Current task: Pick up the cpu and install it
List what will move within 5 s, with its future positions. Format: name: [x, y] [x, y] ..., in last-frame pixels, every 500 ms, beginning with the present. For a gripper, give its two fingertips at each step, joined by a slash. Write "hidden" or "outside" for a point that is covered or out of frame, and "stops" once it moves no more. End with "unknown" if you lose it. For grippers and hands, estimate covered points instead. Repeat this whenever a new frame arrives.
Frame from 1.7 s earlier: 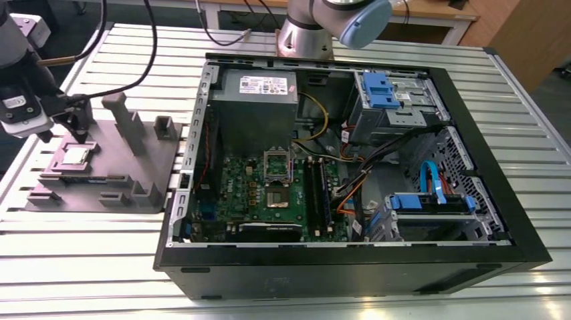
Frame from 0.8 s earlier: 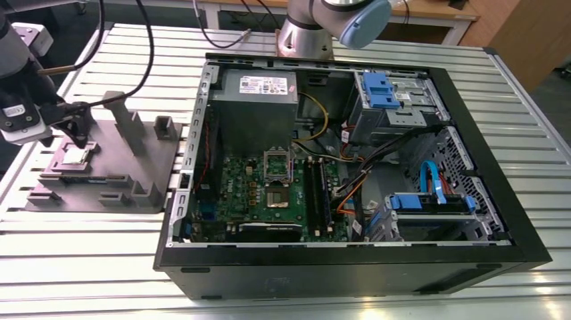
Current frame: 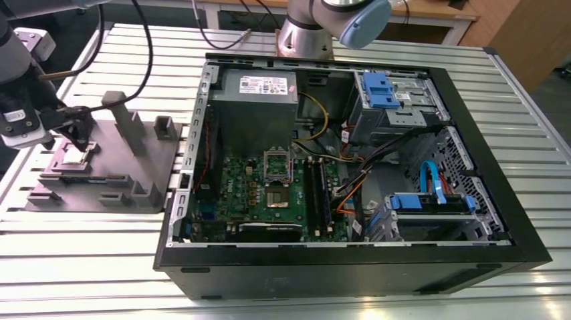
gripper: [89, 153]/[60, 151] [91, 156]/[62, 154] [93, 158]/[64, 156] [94, 159]/[65, 158] stops

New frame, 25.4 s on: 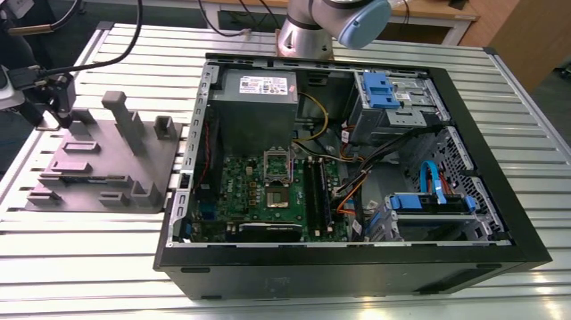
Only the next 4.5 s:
silver square CPU: [50, 121] [48, 119] [45, 115] [42, 111] [40, 109] [37, 106] [35, 104] [33, 101] [31, 99] [29, 97]
gripper: [72, 130]/[48, 129] [70, 127]/[45, 126] [67, 124]/[42, 122] [64, 120]/[39, 119] [62, 118]/[37, 116] [60, 115]/[35, 114] [59, 113]/[33, 112] [57, 111]/[31, 109] [55, 108]/[29, 107] [54, 106]/[27, 105]

